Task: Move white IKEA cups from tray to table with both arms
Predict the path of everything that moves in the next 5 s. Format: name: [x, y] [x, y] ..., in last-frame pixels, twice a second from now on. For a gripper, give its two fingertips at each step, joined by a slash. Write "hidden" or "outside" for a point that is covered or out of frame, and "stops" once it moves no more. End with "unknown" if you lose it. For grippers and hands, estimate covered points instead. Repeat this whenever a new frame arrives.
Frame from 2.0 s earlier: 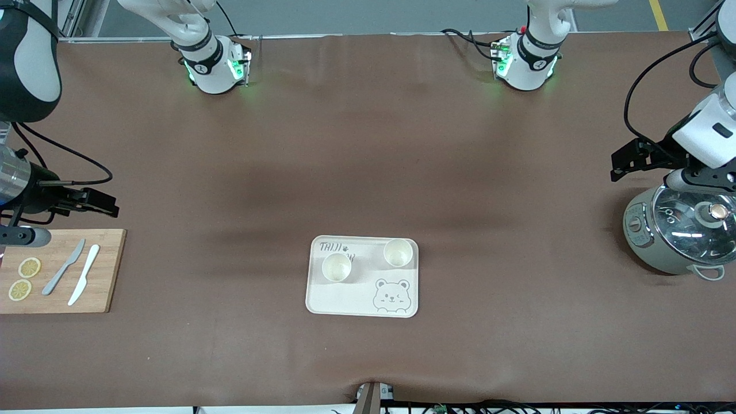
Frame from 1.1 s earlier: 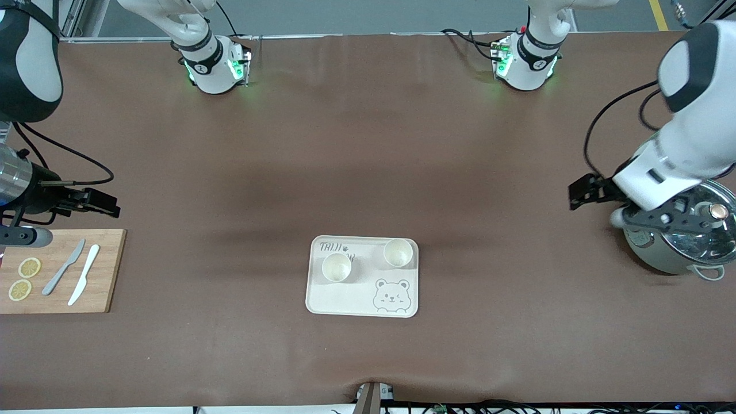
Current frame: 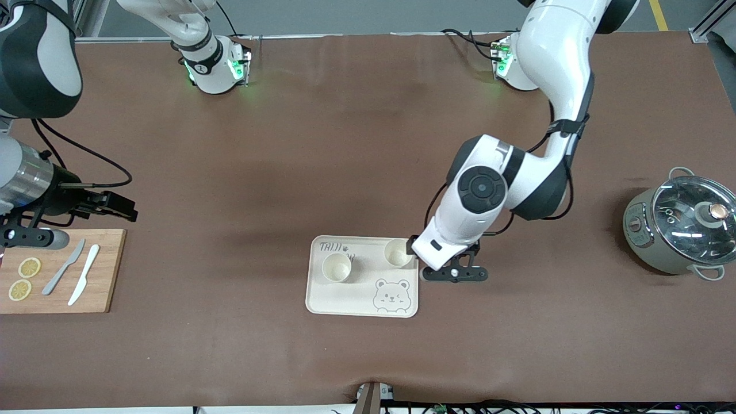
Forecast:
white cup: [398, 253] [398, 253] [398, 253] hidden hidden hidden hidden [402, 251] [432, 232] [482, 208] [517, 196]
robot's left gripper: [417, 255]/[454, 256] [397, 261]/[431, 261] [393, 261]/[426, 260] [389, 258]/[422, 257] [392, 257]/[424, 256] [394, 258]/[426, 257] [400, 257]/[417, 256] [409, 256]/[410, 256] [447, 234]/[449, 234] [501, 207]/[502, 207] [531, 197]/[532, 197]
robot's right gripper: [93, 215]/[136, 217] [124, 215]/[165, 221] [169, 219]/[207, 229] [225, 227]/[260, 240] [271, 240]/[305, 252] [294, 249]/[326, 259] [303, 253]/[334, 262] [307, 259]/[338, 267] [307, 263]/[337, 270] [309, 265]/[338, 272] [315, 268]/[333, 272]

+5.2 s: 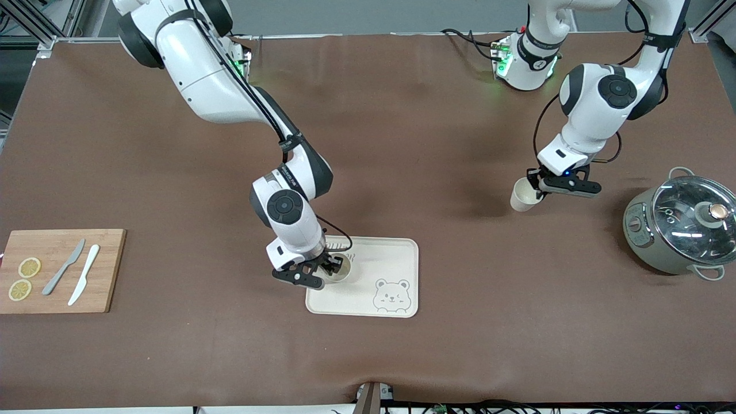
white cup: [337, 267] [335, 268] [333, 269] [329, 268] [296, 267] [244, 265] [207, 261] [184, 258] [184, 262] [191, 267] [195, 269]
robot's left gripper: [538, 197]/[539, 197] [541, 199]/[542, 199] [536, 205]/[537, 205] [528, 203]/[546, 206] [525, 198]/[557, 203] [535, 187]/[569, 193] [551, 194]/[588, 198] [566, 212]/[607, 214] [586, 214]/[629, 214] [604, 198]/[651, 198] [616, 183]/[664, 182]
robot's right gripper: [316, 269]/[331, 272] [323, 271]/[324, 271] [323, 271]/[324, 272] [320, 271]/[321, 271] [289, 265]/[291, 266] [230, 267]/[232, 268] [190, 260]/[192, 260] [174, 263]/[176, 263] [174, 268]/[175, 267] [184, 272]/[186, 272] [186, 274]/[188, 274]

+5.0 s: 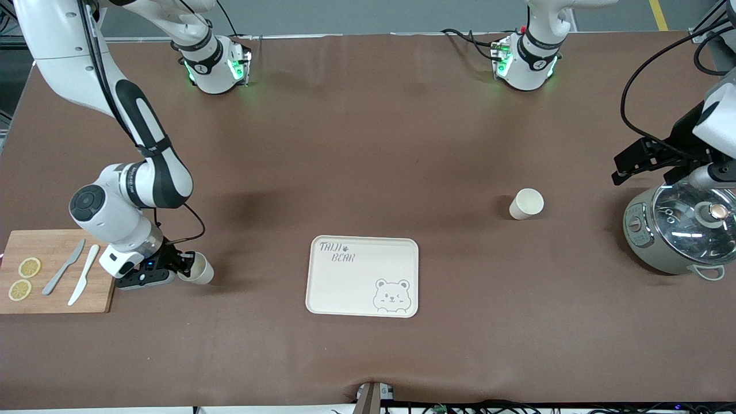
robot's left gripper: [616, 182]/[664, 182] [619, 169]/[668, 170] [626, 161]/[676, 162] [624, 161]/[676, 166] [616, 166]/[666, 172] stops
robot's right gripper: [186, 274]/[188, 274] [189, 277]/[191, 276] [191, 279]/[192, 278] [191, 279]/[195, 278] [177, 280]/[204, 275] [173, 277]/[204, 271] [161, 269]/[193, 263] [146, 263]/[180, 256] [119, 243]/[156, 236] [81, 221]/[122, 214] [66, 216]/[110, 212]

